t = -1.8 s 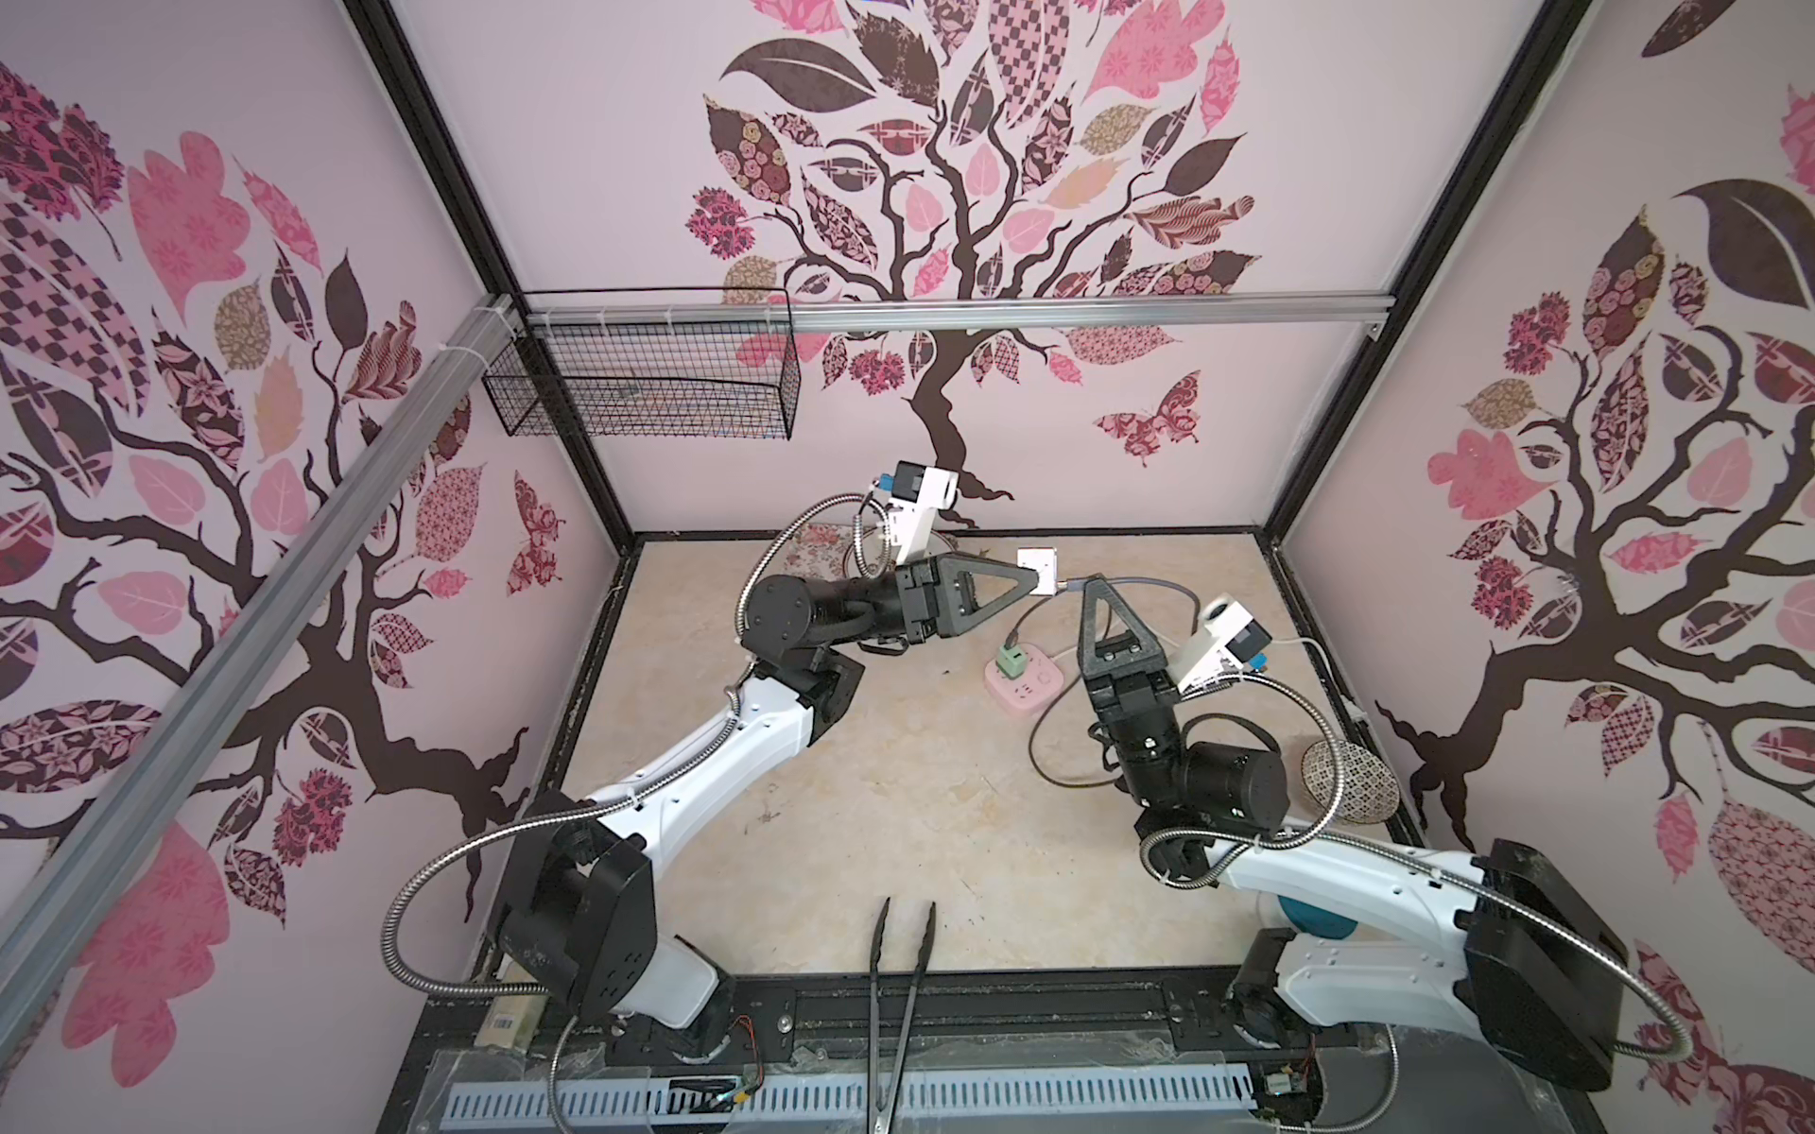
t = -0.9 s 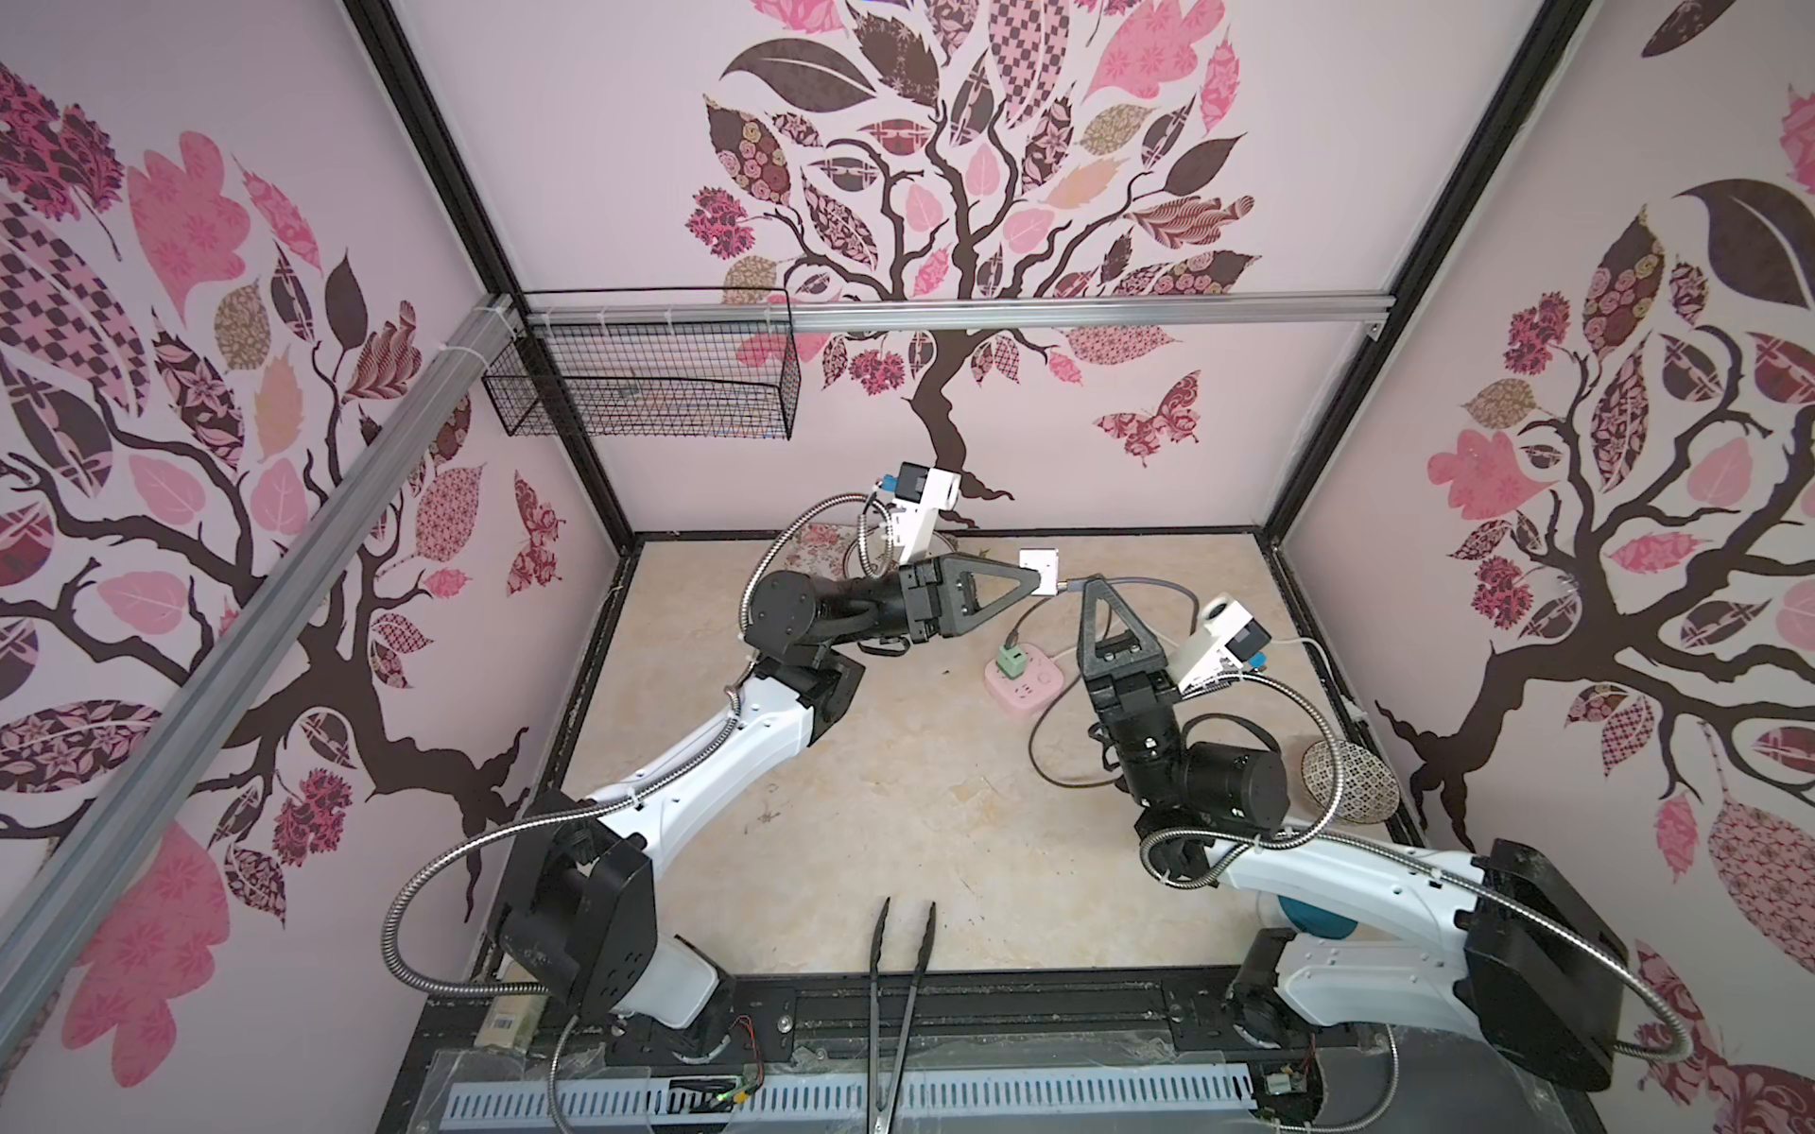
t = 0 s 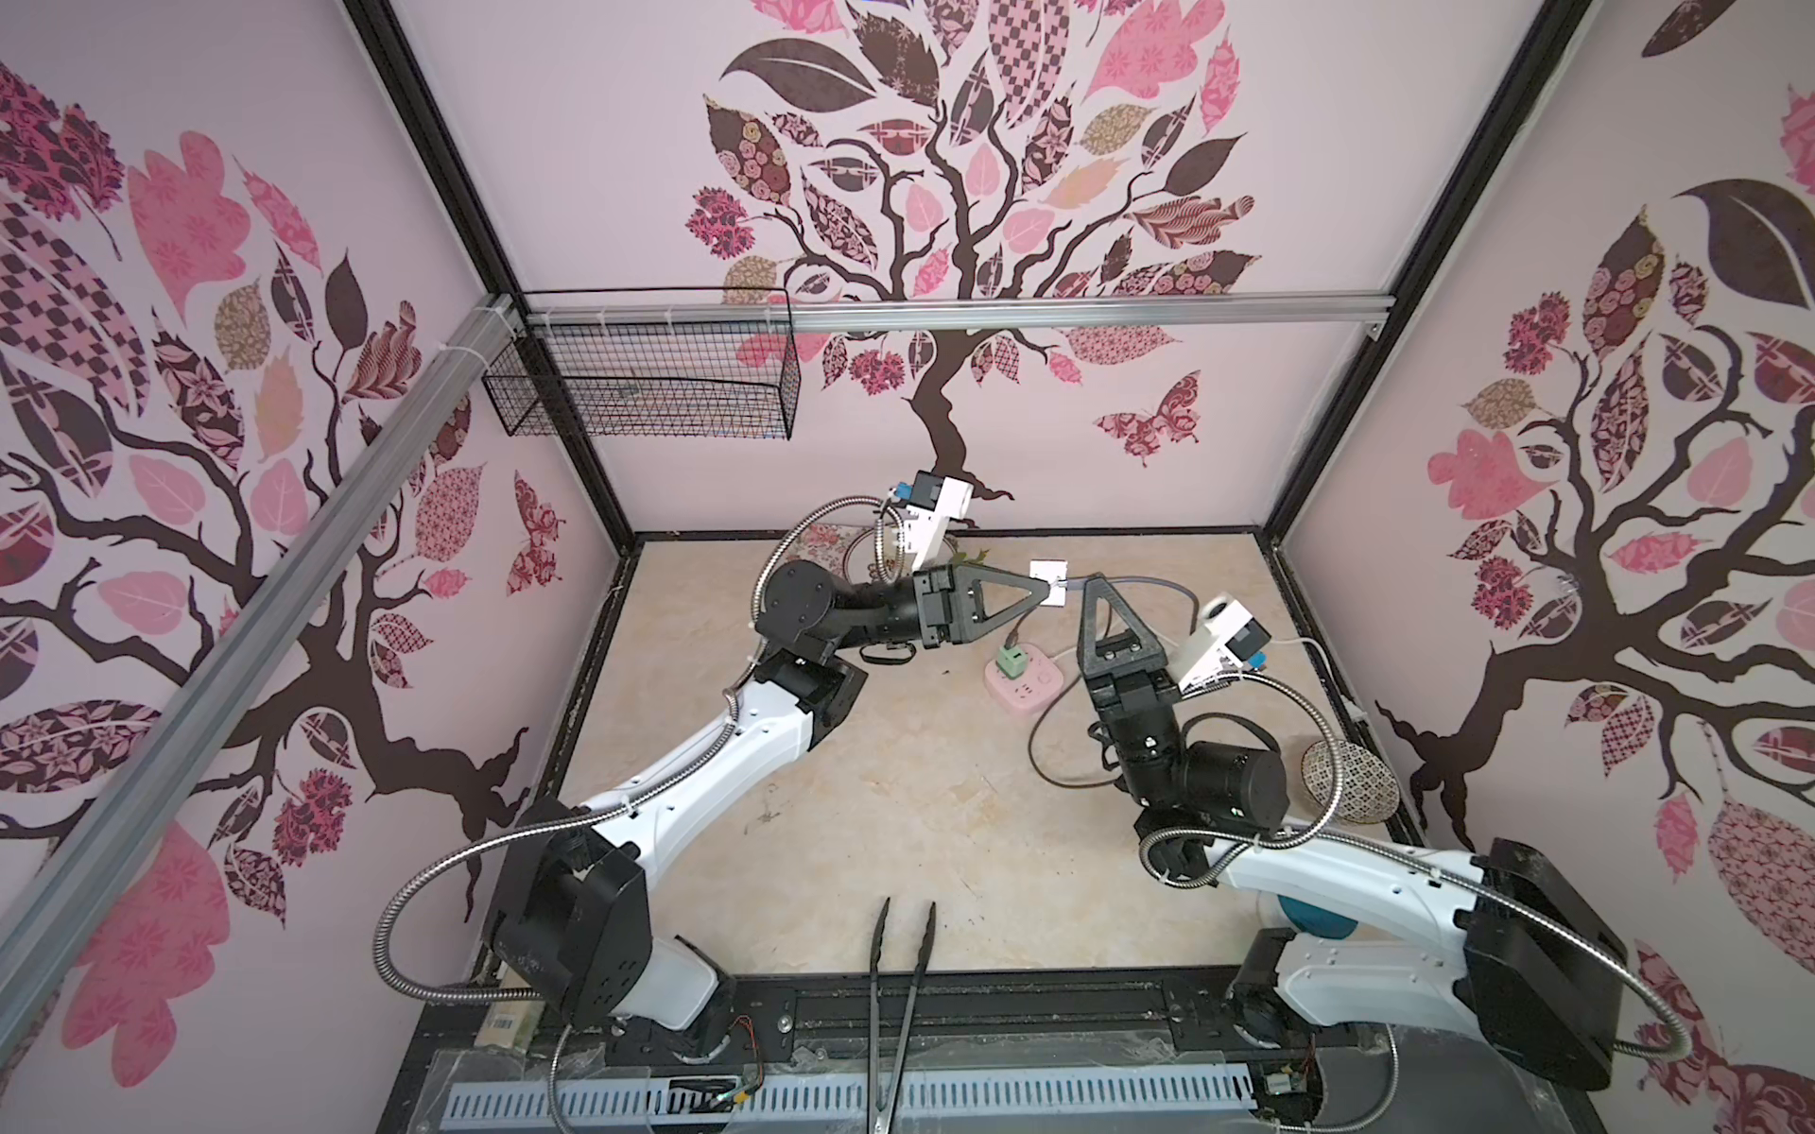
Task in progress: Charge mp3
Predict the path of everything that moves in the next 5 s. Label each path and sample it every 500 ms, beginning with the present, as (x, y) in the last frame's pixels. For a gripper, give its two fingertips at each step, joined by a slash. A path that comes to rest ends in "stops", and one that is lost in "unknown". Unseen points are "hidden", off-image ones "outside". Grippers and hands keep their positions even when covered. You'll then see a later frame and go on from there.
small silver mp3 player: (1049, 581) (1033, 574) (1035, 573) (1035, 573) (1037, 575) (1038, 573) (1042, 573) (1044, 572) (1044, 567) (1029, 550) (1018, 541)
robot's left gripper: (1047, 589)/(1046, 589) (1031, 579)/(1030, 580) (1036, 580)/(1035, 581) (1036, 579)/(1035, 580) (1038, 581)/(1037, 582) (1039, 578)/(1038, 579) (1042, 581)/(1041, 582) (1043, 577)/(1042, 578) (1044, 574)/(1043, 575) (1032, 560)/(1032, 561) (1023, 553)/(1024, 554)
robot's right gripper: (1101, 589)/(1100, 587) (1127, 594)/(1126, 592) (1102, 590)/(1101, 588) (1101, 590)/(1100, 588) (1099, 589)/(1099, 588) (1100, 589)/(1099, 587) (1102, 589)/(1101, 587) (1104, 589)/(1103, 587) (1100, 586)/(1099, 584) (1080, 567)/(1079, 566) (1062, 557)/(1062, 556)

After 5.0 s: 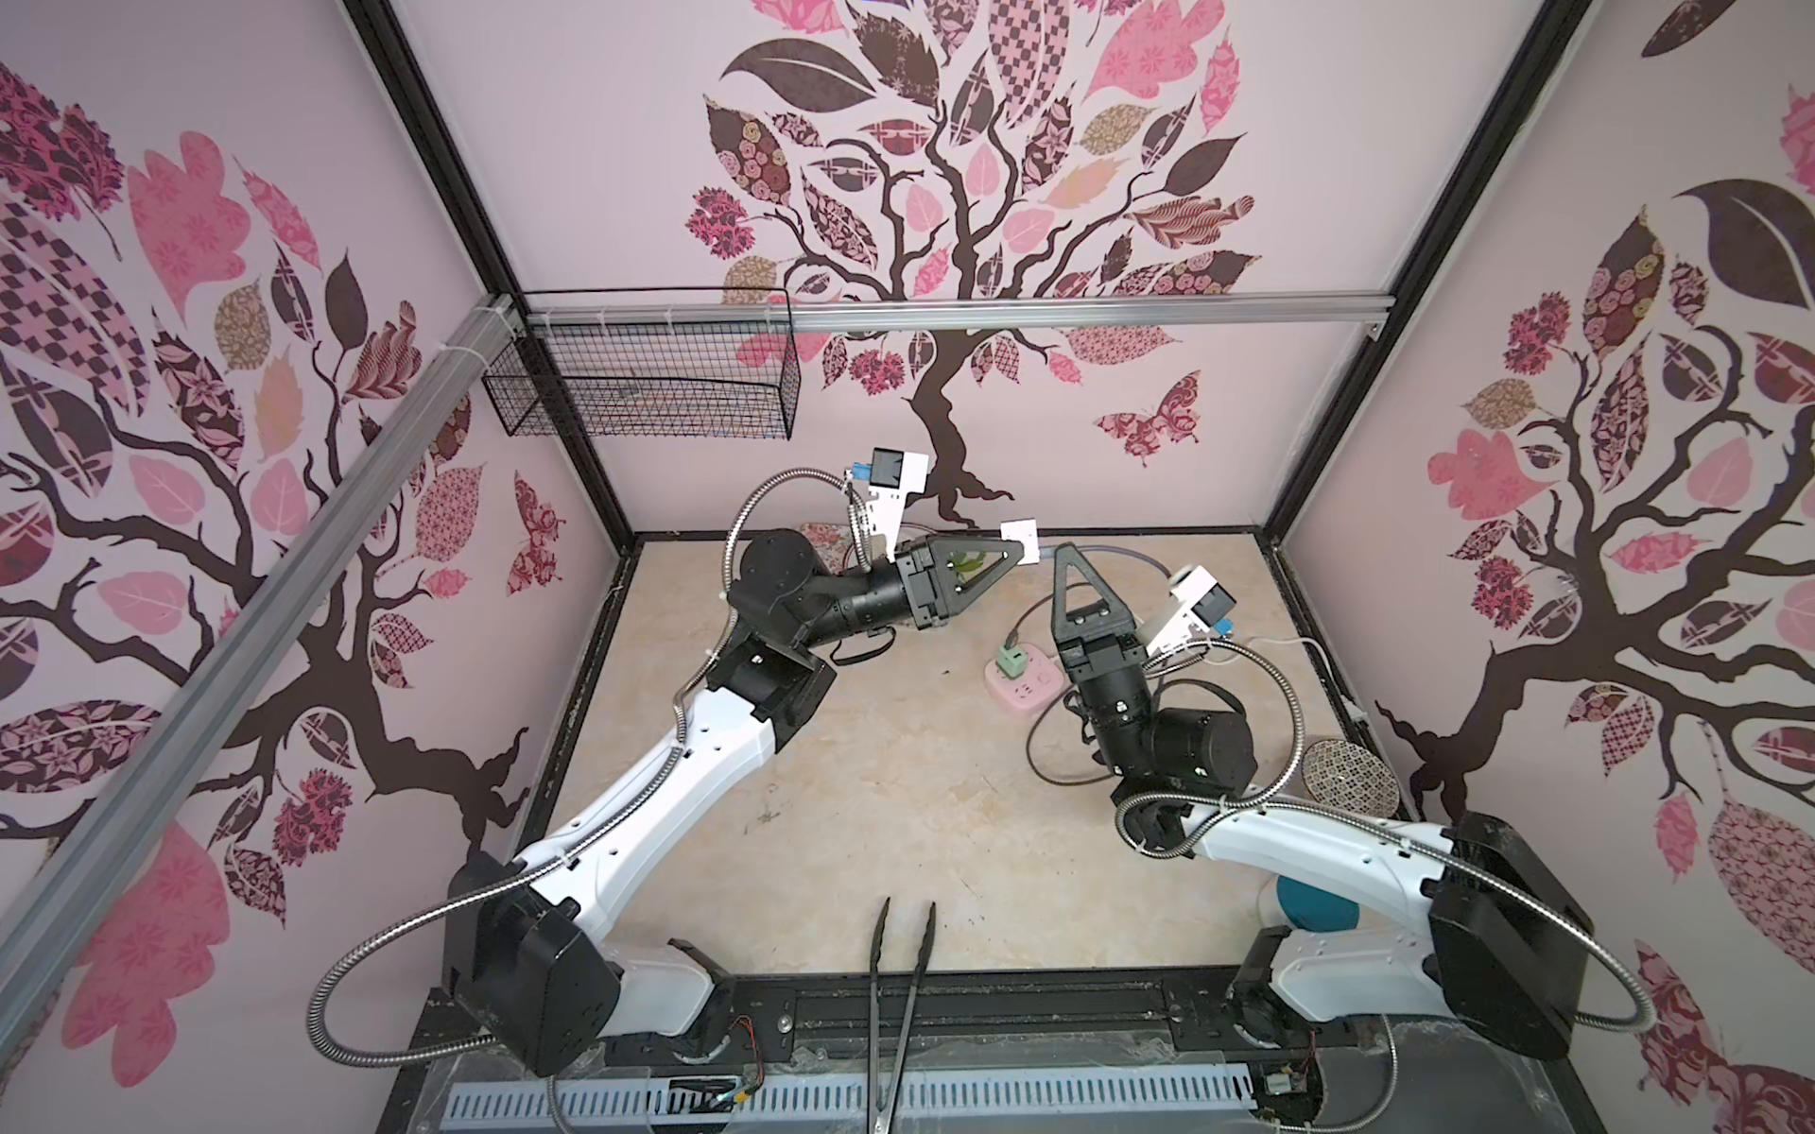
small silver mp3 player: (1018, 541) (994, 567) (963, 621) (939, 681) (936, 725) (936, 771) stops
grey charging cable: (1095, 655) (1087, 677) (1079, 699) (1072, 713) (1071, 721) stops
robot's left gripper: (1023, 553)/(1024, 554) (995, 560)/(997, 560) (954, 624)/(956, 623) (938, 687)/(941, 685) (932, 730)/(934, 727) (940, 782)/(943, 779) (932, 796)/(941, 790) (905, 768)/(925, 757) (774, 668)/(816, 664) (670, 713)/(740, 696) (678, 684)/(747, 670)
robot's right gripper: (1062, 557)/(1062, 556) (969, 609)/(980, 601) (976, 655)/(1003, 645) (1007, 618)/(1046, 614) (1043, 620)/(1086, 626) (1083, 627)/(1126, 643) (1082, 640)/(1125, 656) (1089, 633)/(1136, 649) (1124, 622)/(1182, 642) (1175, 645)/(1236, 668) (1181, 662)/(1244, 680)

